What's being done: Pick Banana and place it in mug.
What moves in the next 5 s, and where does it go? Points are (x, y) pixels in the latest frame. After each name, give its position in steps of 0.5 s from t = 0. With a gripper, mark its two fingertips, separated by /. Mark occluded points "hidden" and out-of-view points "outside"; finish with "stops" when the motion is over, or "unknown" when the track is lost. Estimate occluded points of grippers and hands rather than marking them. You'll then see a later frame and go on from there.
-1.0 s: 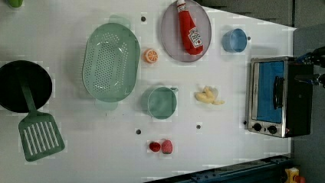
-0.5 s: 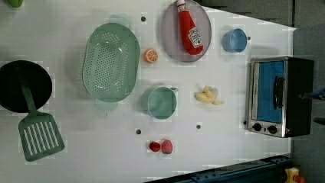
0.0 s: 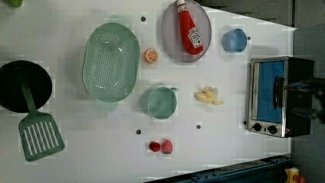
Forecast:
peeled toy banana: (208, 96) (208, 96) (208, 96) (207, 98) (211, 98) (240, 92) (279, 85) (232, 97) (195, 116) (184, 115) (173, 113)
black robot gripper: (284, 87)/(293, 111) (214, 102)/(229, 114) (209, 91)/(222, 101) (202, 96)/(208, 100) (204, 97)/(208, 99) (233, 91)/(236, 94) (272, 84)/(274, 86) (225, 96)/(227, 99) (188, 115)/(190, 118) (176, 113)/(179, 115) (165, 110)/(170, 112)

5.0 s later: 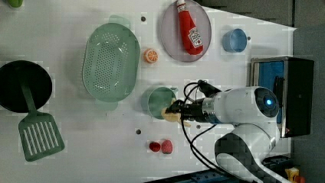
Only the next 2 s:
peeled toy banana: (174, 114) (158, 105) stops
black robot gripper: (165, 111)/(169, 112) (167, 97)/(186, 108) (217, 88)/(236, 104) (267, 90)/(281, 111) (309, 91)/(319, 116)

